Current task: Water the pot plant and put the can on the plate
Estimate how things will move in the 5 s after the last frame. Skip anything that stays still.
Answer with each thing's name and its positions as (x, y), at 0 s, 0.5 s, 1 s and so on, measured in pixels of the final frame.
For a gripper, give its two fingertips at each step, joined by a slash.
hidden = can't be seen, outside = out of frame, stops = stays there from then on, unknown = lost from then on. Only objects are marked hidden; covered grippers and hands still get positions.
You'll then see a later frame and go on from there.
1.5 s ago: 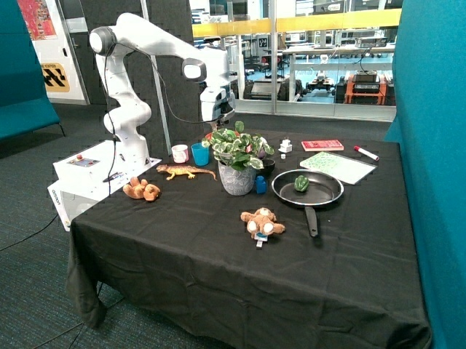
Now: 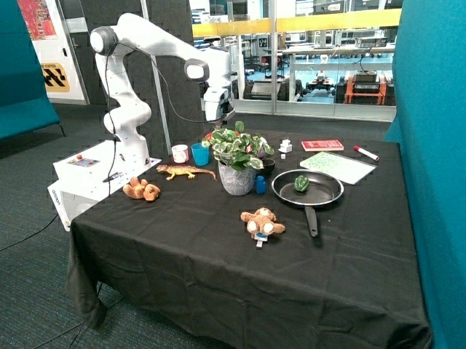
gripper: (220, 130)/(225, 125) (220, 124)/(225, 121) (225, 122)/(229, 119) (228, 123)/(232, 119) (225, 124)/(229, 121) (221, 128)/(225, 125) (221, 131)/(224, 128) (221, 133)/(224, 130) stops

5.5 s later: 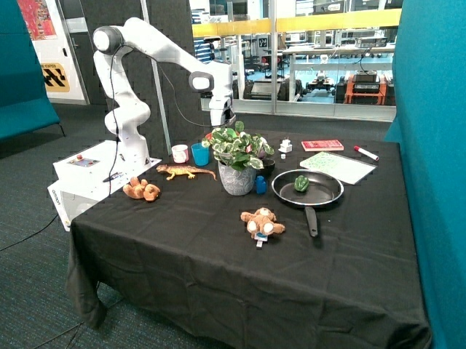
green toy watering can: (226, 143) (225, 138) (224, 133) (221, 131) (217, 130) (215, 131) (213, 133) (213, 133) (215, 135) (214, 138) (210, 141)
gripper: (225, 132)/(226, 131) (224, 127)/(225, 126) (221, 123)/(223, 122) (219, 120)/(221, 119) (216, 120)/(218, 119) (213, 121)/(216, 121) (211, 123)/(214, 123) (211, 124)/(214, 123) (214, 125)/(216, 125) (212, 128)/(215, 127) (208, 129)/(211, 129)

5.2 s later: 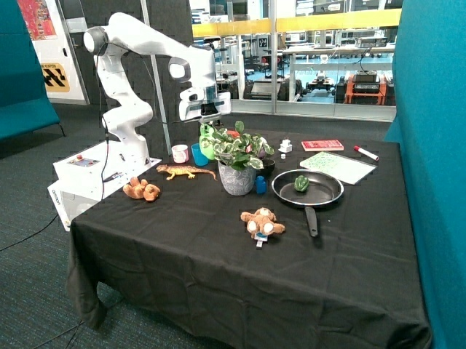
green toy watering can: (209, 142) (208, 141) (208, 141) (209, 142) (211, 141) (212, 141) (212, 140) (219, 137) (226, 132) (229, 128) (230, 125)
gripper: (207, 129)/(210, 129) (204, 129)/(207, 129) (205, 129)/(208, 128) (205, 129)/(208, 129) (208, 129)/(211, 129) (209, 129)/(212, 128) (209, 129)/(212, 129) (217, 127)/(219, 126) (224, 122)/(226, 122) (227, 117)/(228, 116) (229, 113)/(229, 112)

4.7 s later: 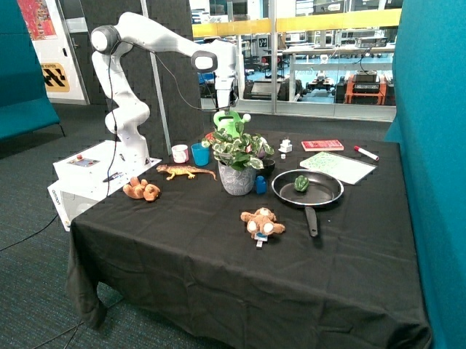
gripper: (228, 115)/(228, 114) (229, 112)/(229, 111) (230, 111)/(229, 111) (231, 112)/(230, 112) (229, 112)/(228, 112) (226, 113)/(225, 112) (224, 114)/(223, 113) (223, 116)/(222, 115) (221, 117)/(220, 117) stops

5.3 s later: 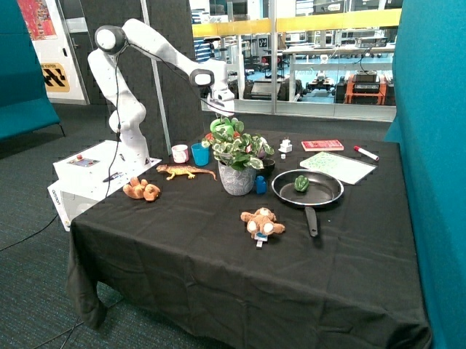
gripper: (222, 122)/(221, 121) (224, 123)/(222, 122) (225, 125)/(223, 124) (226, 123)/(224, 122) (225, 121)/(223, 121) (225, 118)/(223, 118) (230, 115)/(223, 112) (232, 115)/(226, 111) (231, 118)/(228, 114) (225, 122)/(225, 117) (218, 126)/(220, 121)

